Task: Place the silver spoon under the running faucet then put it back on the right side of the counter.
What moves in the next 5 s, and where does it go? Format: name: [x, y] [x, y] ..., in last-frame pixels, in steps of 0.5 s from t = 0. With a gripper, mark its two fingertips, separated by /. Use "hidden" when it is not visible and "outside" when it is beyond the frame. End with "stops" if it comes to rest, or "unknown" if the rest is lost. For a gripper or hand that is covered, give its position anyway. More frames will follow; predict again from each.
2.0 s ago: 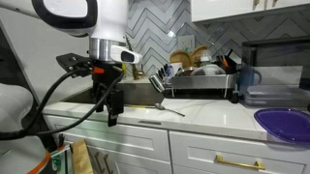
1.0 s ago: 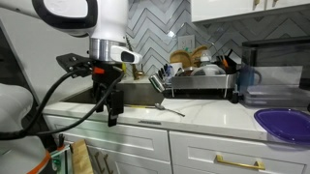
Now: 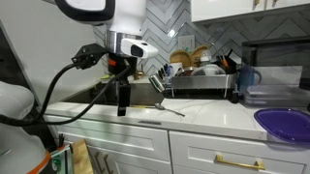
gripper: [122, 116]/[118, 101] [141, 125]/[143, 108] [144, 126]/[148, 109] [153, 119]/[161, 104] [158, 113]/[168, 102] [163, 110]/[173, 101] [164, 113]/[173, 104] [172, 111]/[175, 108] [170, 112]/[175, 106] [169, 113]/[177, 104] [171, 113]/[174, 109]

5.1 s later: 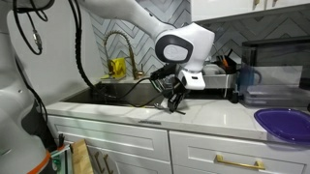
silver spoon: [168, 109] [168, 109] [159, 101] [136, 81] [128, 75] [127, 71] [123, 62] [121, 61] [121, 61] [120, 67] [121, 72]
gripper: [171, 113]/[174, 109] [172, 112]/[173, 111] [164, 103]/[165, 102] [137, 78]/[138, 78] [134, 74]/[134, 73] [134, 73]/[134, 73] [127, 62]/[128, 62] [126, 63]/[127, 63] [126, 63]/[126, 62] [124, 67]/[125, 67] [127, 74]/[128, 73]

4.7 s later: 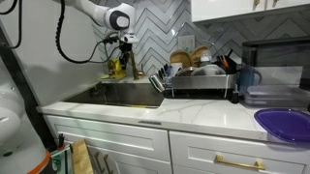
silver spoon: [120, 69] [122, 73] [124, 77] [124, 79] [123, 80] [122, 80] [122, 81] [122, 81] [123, 82] [125, 81] [127, 77]
gripper: [124, 70]/[125, 69] [128, 75]/[129, 75] [129, 77]/[129, 76] [129, 82]/[129, 81] [127, 81]/[127, 80] [126, 81]/[126, 80] [125, 81]/[125, 80] [126, 81]/[126, 81] [128, 83]/[128, 83] [132, 81]/[132, 81] [132, 73]/[133, 73]

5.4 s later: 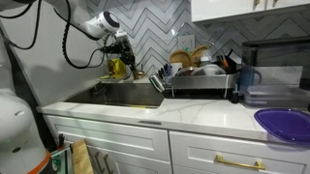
silver spoon: [130, 75] [132, 75] [134, 75] [137, 76] [142, 79] [145, 81] [152, 87] [165, 95] [169, 99] [170, 102] [172, 106]
gripper: [134, 70]/[134, 70] [134, 69]/[135, 69] [138, 70]/[139, 70] [142, 72]/[143, 72] [148, 77]/[149, 77] [149, 78]/[149, 78] [158, 84]/[159, 84] [171, 92]/[171, 92] [173, 99]/[173, 98] [175, 104]/[176, 103] [176, 108]/[176, 107]

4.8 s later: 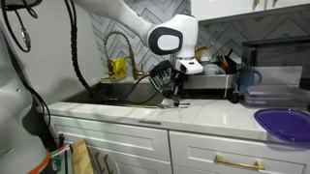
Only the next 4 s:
gripper: [176, 106]/[177, 105] [177, 110]/[177, 109] [179, 112]/[180, 108] [179, 101]/[182, 93] [162, 80]/[165, 76] [140, 62]/[141, 63] [130, 52]/[128, 56] [129, 45]/[124, 49] [130, 44]/[125, 49]

